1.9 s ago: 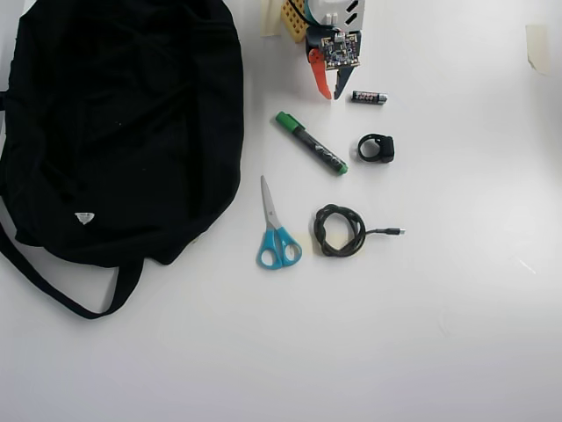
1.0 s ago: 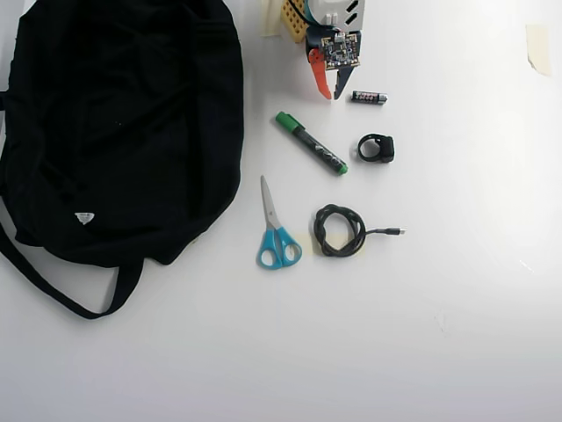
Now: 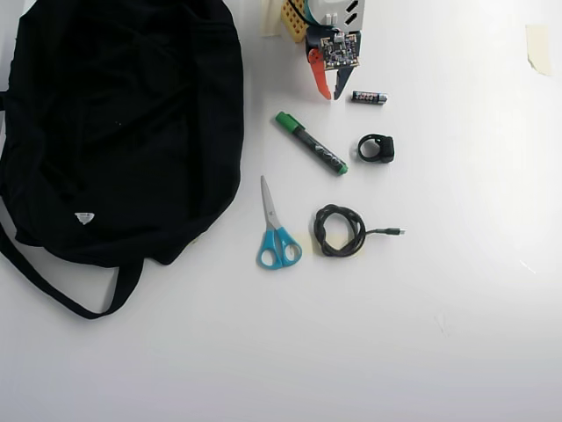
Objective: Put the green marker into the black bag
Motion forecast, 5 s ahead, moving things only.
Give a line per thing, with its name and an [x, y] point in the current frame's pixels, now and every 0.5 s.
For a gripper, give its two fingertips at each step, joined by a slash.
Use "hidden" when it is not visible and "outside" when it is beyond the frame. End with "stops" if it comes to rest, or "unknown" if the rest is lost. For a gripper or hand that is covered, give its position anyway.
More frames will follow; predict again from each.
gripper: [337, 100]/[337, 100] [345, 110]/[345, 110] [365, 116]/[364, 116] [363, 153]/[363, 153] [356, 214]/[356, 214] [347, 216]/[347, 216] [348, 216]/[348, 216] [345, 194]/[345, 194] [339, 153]/[339, 153] [337, 125]/[337, 125] [340, 124]/[340, 124]

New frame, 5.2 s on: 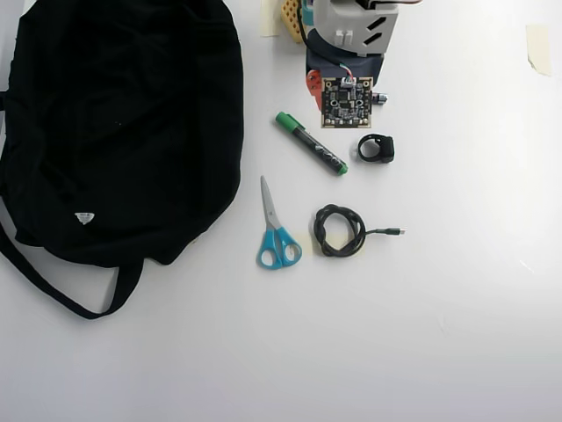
gripper: [341, 124]/[341, 124] [344, 123]/[344, 123] [343, 119]/[343, 119] [321, 113]/[321, 113] [319, 124]/[318, 125] [320, 130]/[319, 131] [323, 134]/[317, 143] [327, 132]/[316, 149] [331, 136]/[320, 153] [333, 142]/[323, 159] [333, 144]/[328, 152]

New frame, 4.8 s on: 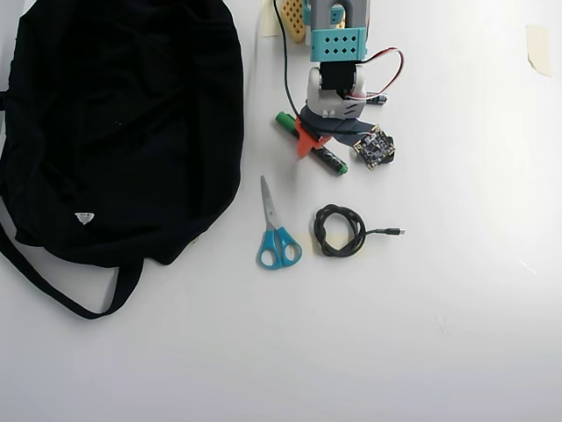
green marker: [312, 142] [315, 140] [318, 138] [319, 139] [321, 135] [309, 127] [293, 123] [277, 121] [235, 102] [176, 73] [129, 54]
gripper: [333, 142]/[323, 158] [333, 143]/[330, 148] [333, 144]/[331, 148] [334, 147]/[331, 151] [336, 143]/[333, 147] [326, 140]/[322, 144] [316, 137]/[311, 140] [311, 141]/[305, 143] [281, 139]/[275, 139] [213, 112]/[206, 110] [146, 105]/[142, 101]

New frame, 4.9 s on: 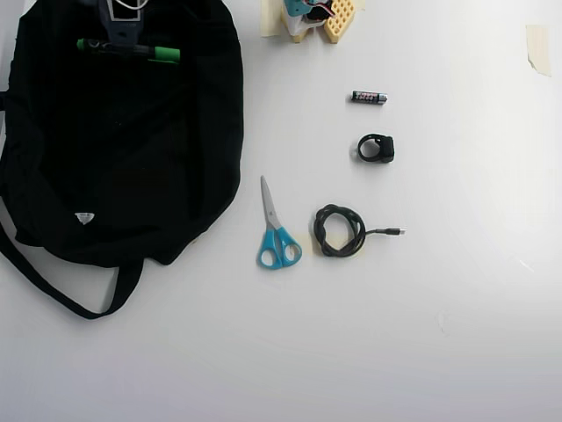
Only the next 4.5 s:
green marker: [129, 50] [130, 71] [130, 87] stops
gripper: [156, 99]/[151, 95] [150, 105]/[130, 89] [263, 149]/[262, 149] [338, 124]/[338, 124] [338, 96]/[338, 96] [334, 101]/[333, 101] stops

